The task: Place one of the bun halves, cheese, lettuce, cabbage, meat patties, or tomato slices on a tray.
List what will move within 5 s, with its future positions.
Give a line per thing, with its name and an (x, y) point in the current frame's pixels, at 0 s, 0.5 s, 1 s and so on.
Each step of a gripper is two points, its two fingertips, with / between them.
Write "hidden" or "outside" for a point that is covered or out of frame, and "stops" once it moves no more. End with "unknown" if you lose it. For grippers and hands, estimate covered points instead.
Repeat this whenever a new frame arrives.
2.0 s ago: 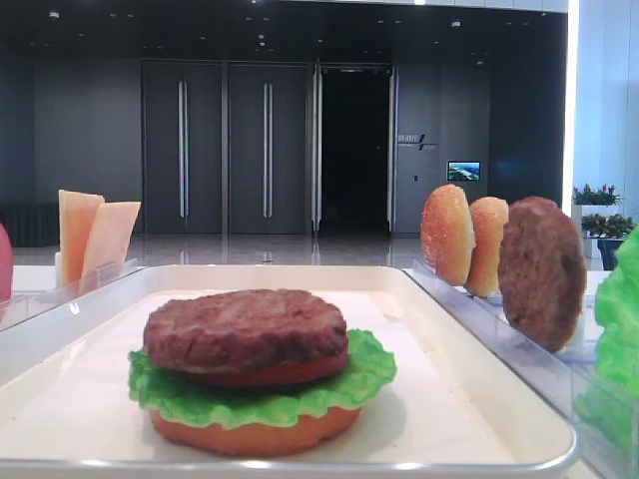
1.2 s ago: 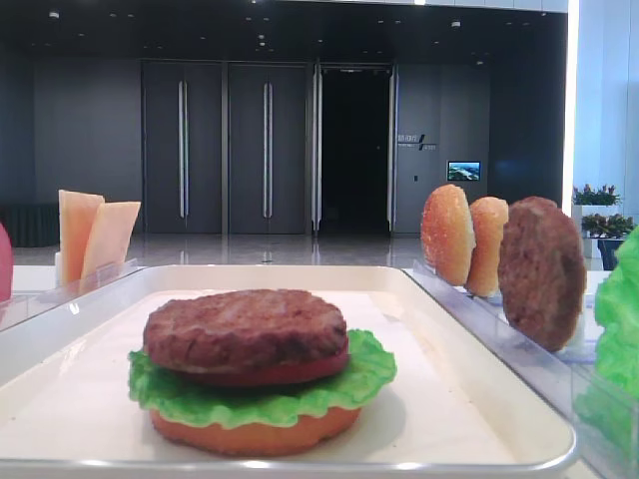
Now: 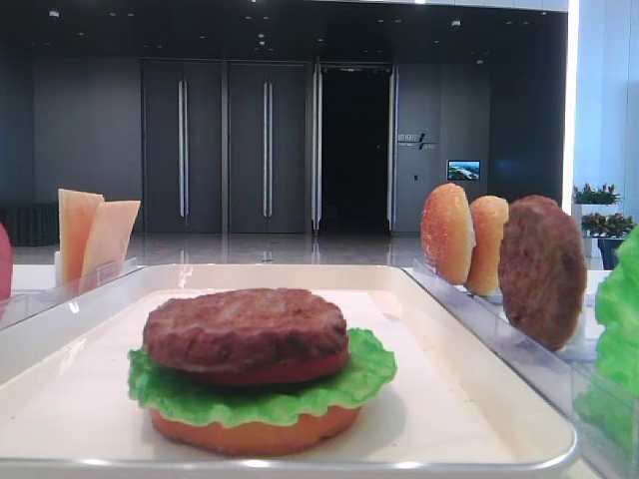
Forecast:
yellow cheese slice: (108, 244) (108, 244) (108, 244) (108, 244) (108, 244) (109, 245) (113, 245) (166, 170) (198, 71) (196, 38) (211, 126)
black robot gripper: outside (0, 135)/(33, 132) (2, 143)/(82, 140) (73, 159)/(152, 157) (80, 193)/(161, 196) (83, 225)/(152, 230) (101, 236)/(115, 238) (150, 155)/(165, 155) (176, 53)/(189, 48) outside outside

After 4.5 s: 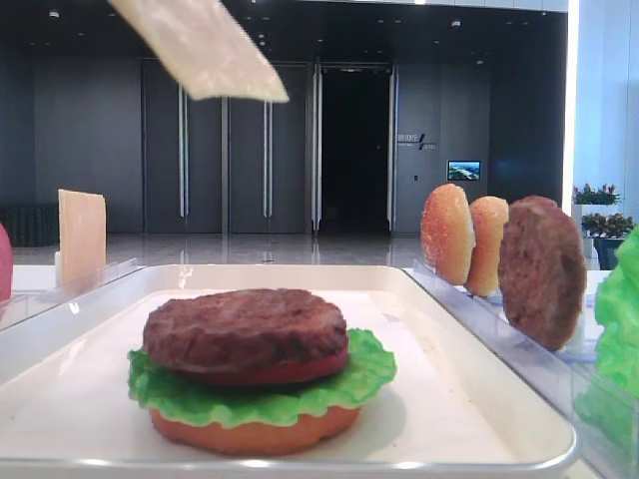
yellow cheese slice: (196, 37) (212, 130) (228, 223) (227, 253) (274, 210) (254, 236) (231, 264) (212, 290) (215, 303) stops
black robot gripper: outside outside (177, 211)/(203, 184) (169, 241)/(199, 218) (212, 202)/(243, 175) (197, 233)/(227, 209) (175, 269)/(215, 231) (129, 301)/(217, 219) (69, 257)/(173, 183) (5, 140)/(90, 84) outside

